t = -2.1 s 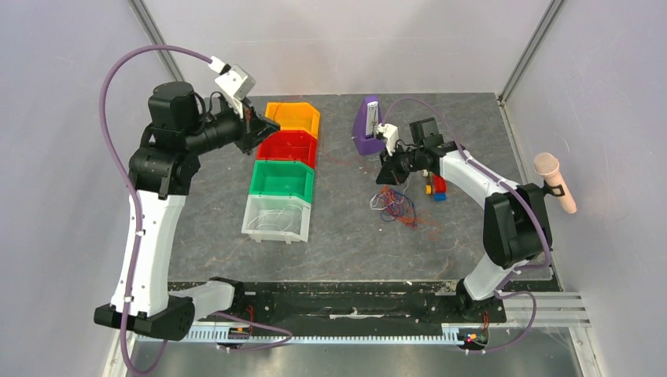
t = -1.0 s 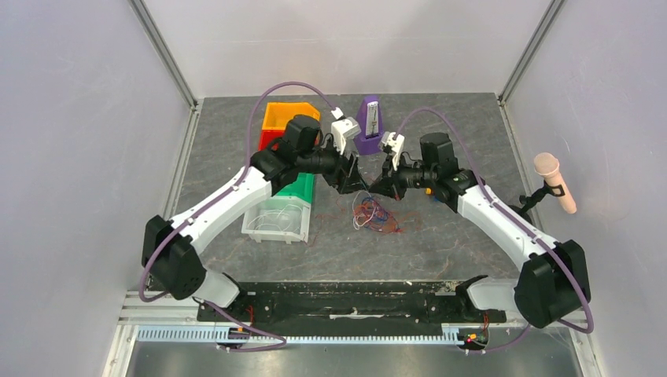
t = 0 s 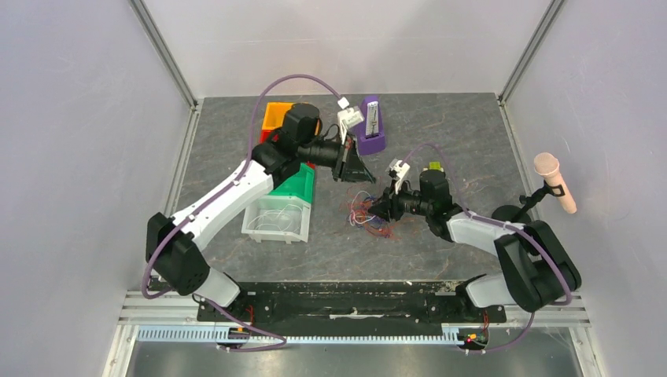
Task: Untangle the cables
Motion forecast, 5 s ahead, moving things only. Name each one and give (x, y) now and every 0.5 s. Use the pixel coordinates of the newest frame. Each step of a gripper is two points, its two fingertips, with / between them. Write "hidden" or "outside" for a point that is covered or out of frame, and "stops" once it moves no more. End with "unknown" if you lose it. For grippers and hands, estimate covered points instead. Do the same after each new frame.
orange cable: (363, 204) (338, 153) (322, 102) (296, 107) (295, 114) (294, 120) stops
blue cable: (371, 210) (382, 218) stops
robot's left gripper: (376, 179)/(376, 179) (357, 122)/(357, 122) (321, 85)/(321, 85) (291, 103)/(291, 103) (285, 129)/(285, 129) (286, 153)/(286, 153) (278, 122)/(287, 134) (281, 133)/(289, 145) (291, 158)/(292, 172) (302, 169)/(302, 169) (284, 136)/(284, 136)
robot's right gripper: (368, 209)/(372, 204) (376, 221)/(384, 212) (376, 213)/(391, 195) (387, 217)/(404, 199) (388, 215)/(406, 197) (389, 217)/(406, 199) (393, 220)/(410, 200) (393, 224)/(408, 205) stops

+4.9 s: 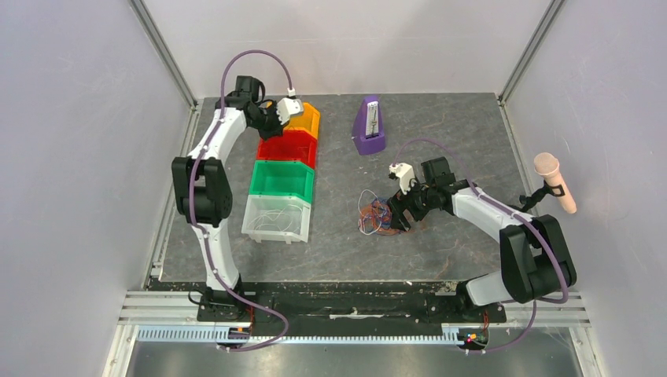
robot's left gripper: (284, 135)/(284, 135) (284, 150)/(284, 150) (282, 152)/(282, 157) (282, 135)/(284, 148) (269, 111)/(281, 124) (251, 138)/(267, 138) (261, 139)/(268, 138) (268, 133)/(277, 132) (294, 142)/(305, 148) (292, 147)/(292, 147) (280, 149)/(280, 149)

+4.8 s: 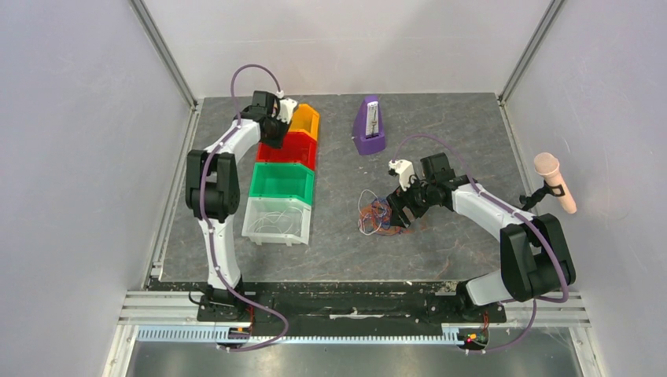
blue cable: (382, 212) (382, 212) (382, 212) (379, 211) (374, 209) (372, 206) (371, 210) (371, 212) (372, 212) (372, 210) (369, 200)
robot's left gripper: (282, 146)/(282, 146) (274, 153)/(274, 153) (272, 136)/(283, 144) (275, 122)/(292, 134) (315, 176)/(322, 188) (341, 191)/(349, 198) (356, 193)/(359, 201) (359, 204)/(359, 204) (356, 196)/(359, 203) (363, 201)/(364, 202) (358, 194)/(358, 194)
robot's right gripper: (391, 223)/(406, 206) (392, 223)/(406, 207) (391, 223)/(406, 207) (391, 222)/(406, 205) (388, 214)/(389, 213) (385, 206)/(385, 205) (381, 207)/(382, 207) (383, 208)/(383, 207) (381, 221)/(390, 208) (376, 218)/(383, 210) (387, 209)/(387, 208)

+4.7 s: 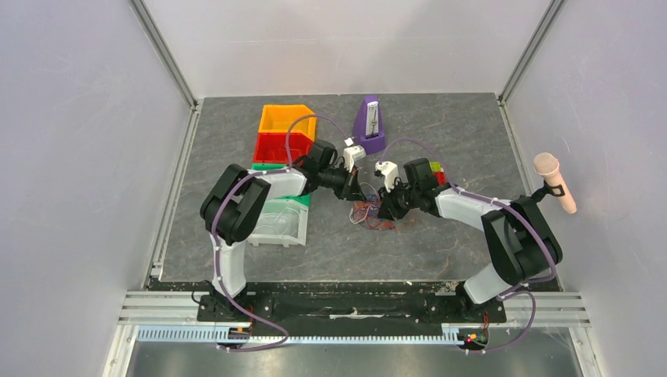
tangled cable bundle: (375, 216) (384, 217) (392, 219) stops
blue cable: (373, 209) (367, 195) (362, 181) (343, 168) (321, 156) (299, 144) (305, 152) (316, 163) (316, 166) (317, 169) (316, 173)
robot's left gripper: (367, 200)/(367, 200) (355, 186)/(355, 186) (334, 155)/(334, 155) (311, 88)/(311, 88) (285, 62)/(285, 62) (282, 121)/(282, 121) (292, 131)/(292, 131) (304, 132)/(304, 132) (298, 108)/(298, 108) (279, 131)/(279, 131) (301, 175)/(301, 175)
robot's right gripper: (379, 215)/(381, 213) (386, 202)/(387, 202) (400, 221)/(400, 220) (401, 222)/(402, 221) (400, 223)/(402, 221) (395, 227)/(404, 217) (370, 172)/(385, 147) (309, 158)/(320, 128) (312, 168)/(312, 167) (332, 152)/(332, 152) (304, 141)/(304, 140)

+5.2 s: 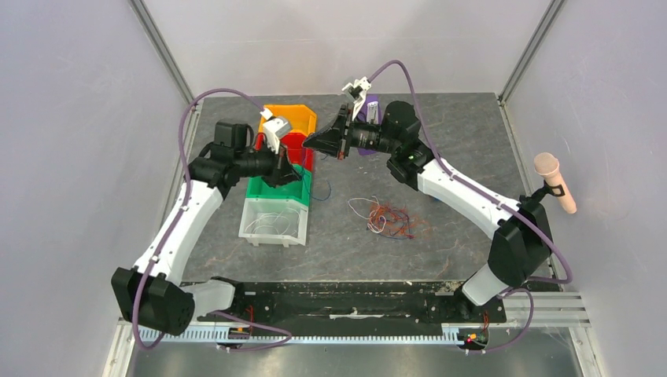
blue cable: (315, 174) (332, 188) (331, 210) (322, 199) (311, 185) (300, 172) (285, 178) (273, 184) stops
robot's left gripper: (301, 176)/(301, 176) (271, 146)/(281, 164) (310, 168)/(312, 182) (317, 182)/(318, 187) (319, 186)/(319, 186) (294, 157)/(294, 157) (273, 158)/(273, 158) (271, 165)/(271, 165) (274, 183)/(275, 184) (259, 149)/(267, 167) (270, 157)/(280, 176)
robot's right gripper: (304, 142)/(304, 142) (318, 160)/(318, 160) (312, 187)/(312, 186) (311, 189)/(311, 189) (314, 191)/(314, 187) (331, 195)/(337, 167) (348, 186)/(360, 159) (351, 190)/(363, 163) (366, 197)/(380, 172) (385, 215)/(399, 193) (391, 218)/(392, 216)

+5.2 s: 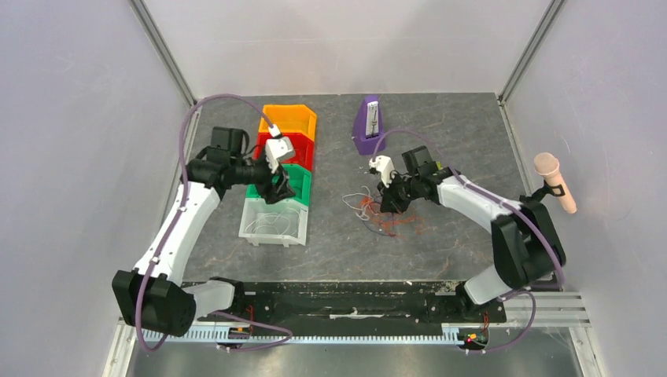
tangled cable bundle: (387, 217) (373, 211) (367, 209) (368, 210) (370, 210) (385, 215) (397, 222) (397, 222) (396, 222) stops
white cable: (360, 204) (351, 209) (348, 211) (349, 212) (350, 213) (341, 190) (285, 120) (247, 115) (257, 185) (267, 201) (270, 216)
robot's left gripper: (287, 175)/(295, 193) (317, 181)/(323, 196) (335, 206)/(335, 217) (341, 208)/(340, 217) (342, 212)/(342, 212) (330, 178)/(330, 178) (266, 77)/(266, 77) (253, 87)/(253, 87) (264, 171)/(264, 171) (260, 184)/(260, 184) (263, 216)/(263, 216)
robot's right gripper: (381, 209)/(381, 209) (369, 199)/(369, 198) (366, 200)/(366, 200) (364, 203)/(364, 202) (365, 202)/(365, 201) (396, 212)/(396, 212) (406, 217)/(407, 216) (405, 218)/(405, 217) (400, 217)/(400, 216) (398, 214)/(398, 214) (393, 214)/(394, 213)

